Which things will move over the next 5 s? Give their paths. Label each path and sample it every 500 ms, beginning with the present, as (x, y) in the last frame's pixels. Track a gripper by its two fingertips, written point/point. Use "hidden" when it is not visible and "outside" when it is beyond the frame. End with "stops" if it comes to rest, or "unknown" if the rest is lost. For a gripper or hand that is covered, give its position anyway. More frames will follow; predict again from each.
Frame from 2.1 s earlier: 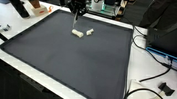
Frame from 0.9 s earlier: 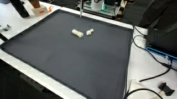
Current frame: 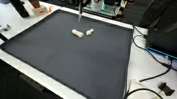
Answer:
white dough scraper: (80, 13) (79, 21) (78, 27) (78, 31) (77, 34) (77, 34) (78, 32) (79, 31) (79, 30) (78, 34) (77, 35)
gripper: (80, 13)/(81, 13) (79, 22)/(80, 22) (78, 28)/(79, 28) (79, 31)/(79, 31) (78, 34)/(78, 34) (78, 34)/(78, 34) (79, 30)/(79, 30) (79, 28)/(80, 28) (79, 30)/(80, 30) (78, 34)/(78, 34) (78, 36)/(78, 36)

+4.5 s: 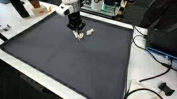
white dough scraper: (78, 34) (77, 35) (77, 34) (79, 29) (79, 28) (79, 28) (77, 29) (78, 25) (81, 16) (83, 7) (83, 6)
gripper: (78, 34)/(78, 34) (78, 36)/(78, 36) (78, 34)/(78, 34) (79, 29)/(79, 29) (79, 28)/(80, 28) (79, 28)/(79, 28) (78, 29)/(78, 29) (78, 26)/(78, 27) (80, 18)/(81, 18) (83, 7)/(84, 7) (83, 6)/(84, 6)

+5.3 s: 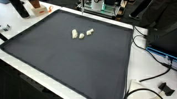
white dough scraper: (83, 6) (83, 10) (84, 15) (83, 20) (82, 22) (82, 23) (82, 22) (81, 21) (80, 17) (80, 13) (81, 8)
gripper: (82, 7)/(83, 7) (83, 12)/(84, 12) (86, 18)/(86, 18) (85, 22)/(85, 22) (84, 24)/(84, 24) (84, 25)/(84, 24) (83, 24)/(84, 24) (81, 23)/(81, 23) (80, 20)/(81, 20) (79, 15)/(79, 15) (81, 9)/(81, 9)

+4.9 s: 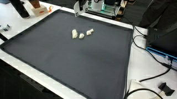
white dough scraper: (81, 8) (82, 7) (81, 8) (80, 11) (79, 13) (79, 14) (79, 16) (78, 17) (77, 19) (78, 20) (78, 22)
gripper: (80, 10)/(81, 10) (81, 8)/(82, 8) (81, 9)/(81, 10) (78, 14)/(79, 14) (78, 15)/(78, 15) (79, 15)/(79, 15) (78, 15)/(79, 15) (78, 16)/(78, 17) (78, 18)/(78, 18) (78, 18)/(79, 19) (78, 21)/(78, 21)

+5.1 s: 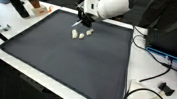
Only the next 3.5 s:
white dough scraper: (77, 23) (78, 25) (81, 26) (83, 26) (86, 26) (89, 23) (91, 21) (92, 20)
gripper: (78, 22)/(78, 22) (77, 24)/(78, 25) (80, 26)/(80, 27) (81, 27)/(82, 27) (84, 25)/(85, 26) (87, 23)/(88, 23) (90, 21)/(90, 21) (91, 20)/(91, 20)

